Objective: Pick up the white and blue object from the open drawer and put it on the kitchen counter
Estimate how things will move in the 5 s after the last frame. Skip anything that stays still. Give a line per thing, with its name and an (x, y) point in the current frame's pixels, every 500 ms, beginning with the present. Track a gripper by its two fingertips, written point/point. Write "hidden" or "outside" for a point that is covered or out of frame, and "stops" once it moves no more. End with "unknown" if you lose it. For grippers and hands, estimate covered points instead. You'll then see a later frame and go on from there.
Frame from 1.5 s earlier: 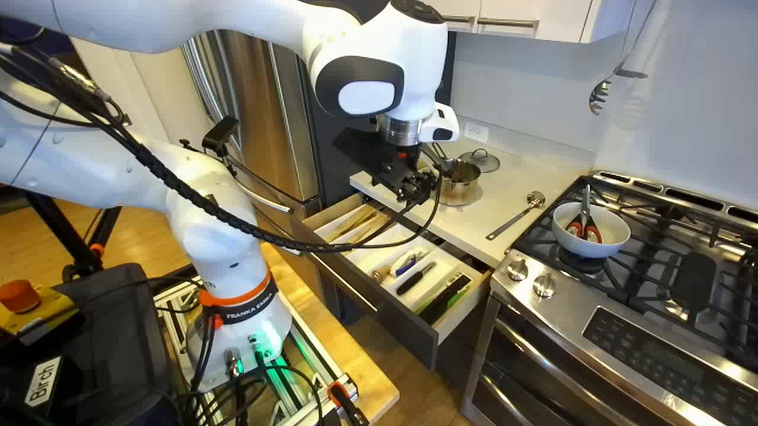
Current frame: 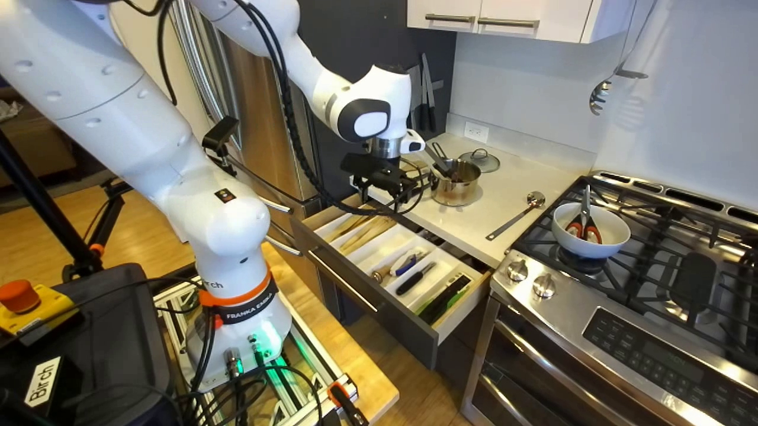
white and blue utensil: (405, 263) (405, 263) (405, 263) (405, 263) (405, 263) (405, 263) (406, 262) (410, 256) (402, 233) (424, 230) (447, 227)
gripper: (396, 211)/(367, 202) (400, 219)/(372, 212) (404, 223)/(377, 216) (396, 247)/(377, 240) (397, 265)/(385, 259) (402, 270)/(392, 265) (408, 266)/(403, 264) (412, 263)/(411, 263) (398, 242)/(397, 242) (420, 235)/(419, 235) (437, 238)/(437, 237)

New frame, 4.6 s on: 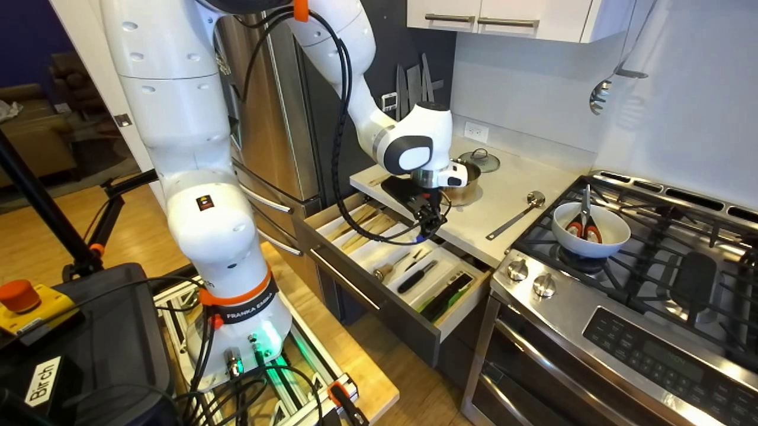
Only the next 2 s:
white and blue utensil: (429, 230) (452, 227) (475, 224) (481, 224) (481, 224)
gripper: (426, 236)/(425, 236) (437, 238)/(437, 237) (470, 232)/(470, 231) (478, 229)/(477, 228) (509, 217)/(500, 205)

